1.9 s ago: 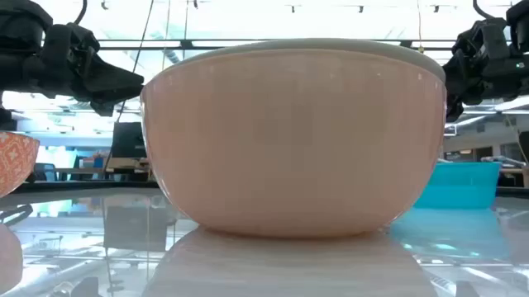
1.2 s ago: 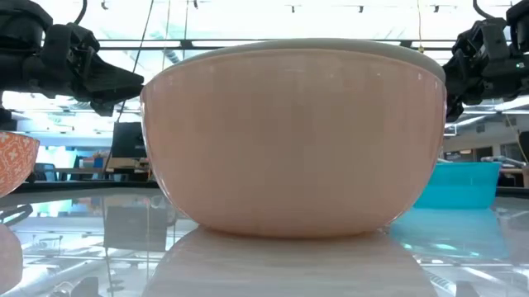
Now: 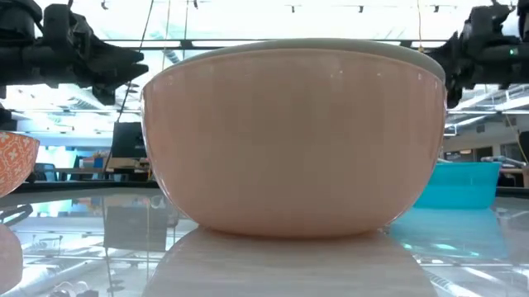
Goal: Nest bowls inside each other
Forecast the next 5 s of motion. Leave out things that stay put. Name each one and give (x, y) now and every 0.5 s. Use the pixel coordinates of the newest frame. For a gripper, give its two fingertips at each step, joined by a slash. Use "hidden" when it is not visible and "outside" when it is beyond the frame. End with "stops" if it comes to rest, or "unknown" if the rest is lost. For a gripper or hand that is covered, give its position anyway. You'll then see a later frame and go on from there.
orange patterned bowl: (0, 167) (0, 167) (0, 167) (0, 167) (36, 149) (125, 104) (214, 59) (243, 49) (233, 62) (185, 89) (49, 157)
robot's left gripper: (146, 70)/(142, 59) (147, 98)/(144, 88) (159, 111)/(160, 104) (114, 115)/(109, 102) (5, 160)/outside (37, 168)/(36, 168) (226, 46)/(225, 45) (299, 87)/(298, 86) (301, 60)/(300, 59) (209, 102)/(208, 101) (76, 169)/(75, 169)
robot's right gripper: (401, 62)/(401, 72) (393, 117)/(398, 126) (343, 137)/(349, 143) (319, 150)/(324, 154) (312, 147)/(317, 152) (322, 135)/(325, 137) (362, 120)/(362, 120) (395, 141)/(396, 141) (400, 145)/(401, 145) (404, 145)/(410, 146) (389, 139)/(397, 143)

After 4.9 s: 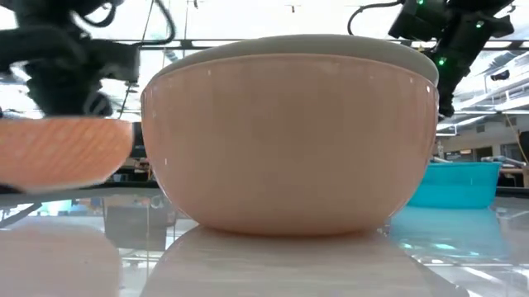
orange patterned bowl: (51, 154) (42, 165) (38, 170) (38, 170) (38, 170) (38, 170) (38, 170) (38, 170) (50, 166) (137, 68) (247, 28)
blue plastic bowl: (447, 185) (447, 185) (447, 185) (448, 184) (395, 133) (304, 48) hidden hidden hidden hidden hidden
robot's left gripper: (91, 155)/(90, 155) (72, 170)/(67, 168) (128, 121)/(117, 118) (180, 78)/(177, 72) (187, 69)/(188, 62) (164, 78)/(160, 70) (137, 100)/(129, 92) (125, 129)/(118, 124) (88, 179)/(82, 179) (185, 43)/(185, 43) (292, 45)/(292, 44)
robot's right gripper: (391, 141)/(399, 143) (407, 146)/(417, 151) (434, 154)/(446, 158) (443, 191)/(454, 192) (383, 144)/(383, 144) (273, 89)/(273, 89) (282, 147)/(282, 149) (299, 100)/(303, 102) (327, 110)/(333, 107) (373, 81)/(382, 78) (412, 104)/(422, 102)

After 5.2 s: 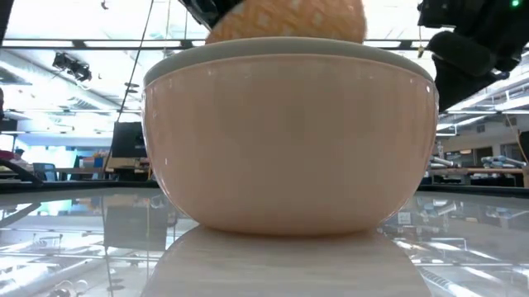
robot's left gripper: (303, 72)/(302, 71) (298, 121)/(297, 117) (270, 91)/(269, 85) (224, 162)/(221, 167) (230, 169)/(229, 170) (244, 107)/(244, 107) (250, 96)/(250, 96) (261, 78)/(261, 78) (250, 73)/(245, 80) (187, 72)/(186, 72) (184, 84)/(184, 83)
robot's right gripper: (423, 115)/(433, 112) (426, 120)/(435, 117) (425, 124)/(435, 121) (430, 148)/(440, 145) (403, 150)/(413, 147) (319, 93)/(328, 101) (288, 122)/(295, 130) (288, 121)/(292, 128) (305, 99)/(306, 100) (270, 48)/(270, 50) (285, 107)/(285, 113)

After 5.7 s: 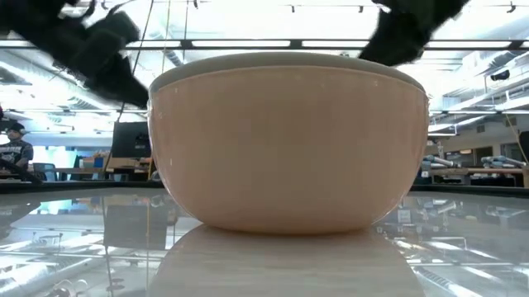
robot's left gripper: (160, 105)/(161, 104) (170, 90)/(167, 81) (155, 68)/(150, 58) (145, 74)/(140, 65) (145, 86)/(140, 76) (144, 84)/(139, 74) (142, 82)/(142, 81) stops
robot's right gripper: (351, 69)/(355, 75) (370, 47)/(371, 58) (405, 47)/(403, 56) (414, 54)/(411, 62) (415, 61)/(411, 69) (412, 72)/(410, 78) stops

